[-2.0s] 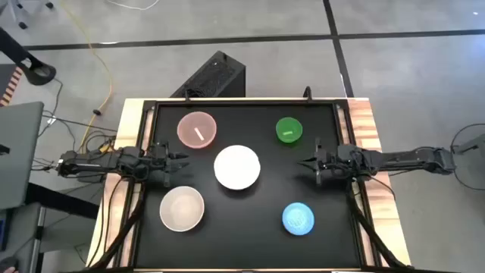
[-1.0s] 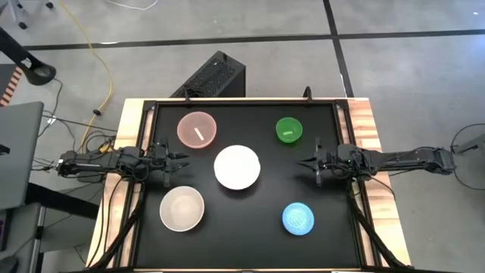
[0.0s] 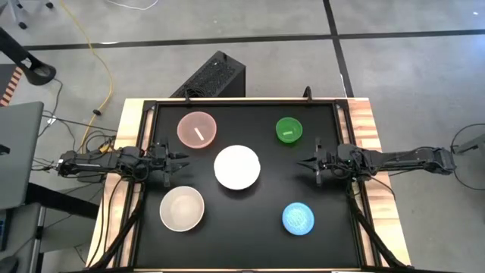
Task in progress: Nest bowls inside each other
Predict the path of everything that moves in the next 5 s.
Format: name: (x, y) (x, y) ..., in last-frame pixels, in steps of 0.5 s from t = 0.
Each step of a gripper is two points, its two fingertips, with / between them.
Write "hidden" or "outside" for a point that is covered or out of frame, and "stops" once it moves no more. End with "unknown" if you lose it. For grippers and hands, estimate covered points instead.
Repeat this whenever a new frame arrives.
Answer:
translucent pink bowl: (196, 130) (196, 130) (196, 130) (196, 130) (196, 130) (196, 130) (197, 130) (197, 130) (204, 131) (227, 122) (231, 138)
right gripper: (301, 160)/(296, 163) (301, 160)/(296, 163) (302, 156)/(296, 159) (273, 141)/(272, 145) (245, 125)/(248, 131) (225, 118)/(230, 125) (216, 124)/(222, 131) (208, 129)/(214, 136) (210, 126)/(217, 133) (233, 116)/(240, 124) (235, 133)/(242, 141)

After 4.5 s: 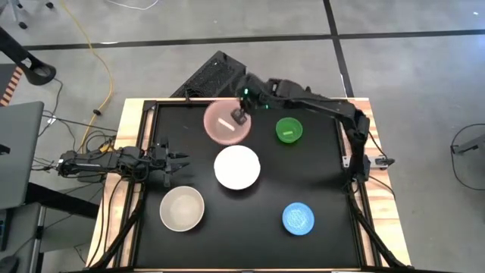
translucent pink bowl: (227, 122) (231, 138) (234, 153) (236, 166) stops
right gripper: (233, 116)/(240, 124) (235, 133)/(242, 141) (238, 149)/(244, 157) (240, 162)/(246, 171) (240, 164)/(246, 172) (241, 163)/(247, 172) (241, 160)/(248, 169) (241, 157)/(247, 165) (239, 158)/(246, 167) (236, 164)/(241, 172) (230, 168)/(235, 177)

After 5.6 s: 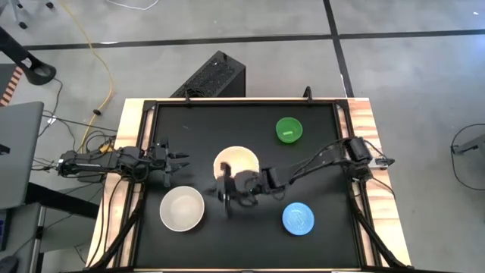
beige bowl: (182, 209) (182, 209) (183, 209) (184, 209) (188, 208) (199, 195) (232, 163) (236, 161) (236, 163) stops
right gripper: (208, 190)/(206, 195) (203, 193)/(204, 198) (199, 195)/(202, 201) (195, 198)/(200, 204) (194, 202)/(199, 207) (206, 188)/(211, 193) (229, 159)/(231, 167) (231, 157)/(233, 163) stops

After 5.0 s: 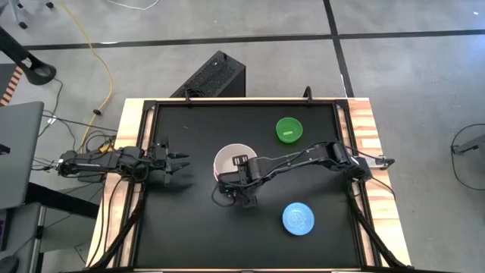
small blue bowl: (298, 218) (298, 218) (298, 218) (298, 218) (298, 218) (298, 218) (298, 218) (298, 218) (298, 218) (297, 218) (288, 213)
right gripper: (233, 159)/(235, 165) (234, 155)/(236, 162) (234, 152)/(236, 159) (239, 151)/(241, 159) (250, 164)/(252, 172) (261, 178)/(263, 186) (273, 192)/(277, 201) (291, 208)/(298, 219) (289, 217)/(296, 226) (290, 218)/(297, 225) (286, 211)/(294, 218)

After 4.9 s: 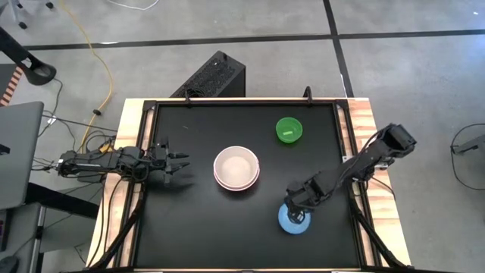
small blue bowl: (294, 218) (266, 193) (243, 173) (231, 161) (233, 162) (234, 165) stops
right gripper: (290, 216)/(299, 223) (268, 188)/(276, 198) (241, 169)/(250, 178) (226, 158)/(236, 167) (228, 160)/(237, 169) (228, 163)/(236, 171) (227, 164)/(236, 172) (228, 166)/(238, 174) (235, 162)/(245, 169) (271, 133)/(280, 140) (283, 125)/(288, 133)

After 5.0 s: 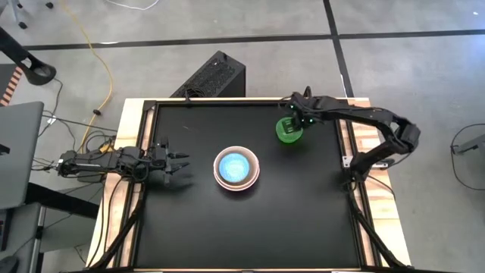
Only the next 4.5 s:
small green bowl: (289, 130) (289, 130) (269, 141) (249, 153) (233, 162) (233, 163) (234, 167) stops
right gripper: (283, 125)/(288, 133) (281, 127)/(286, 136) (263, 139)/(270, 148) (245, 151)/(253, 160) (230, 160)/(239, 169) (227, 160)/(236, 169) (226, 165)/(235, 174) (229, 166)/(238, 174) (244, 166)/(252, 173) (275, 165)/(278, 171)

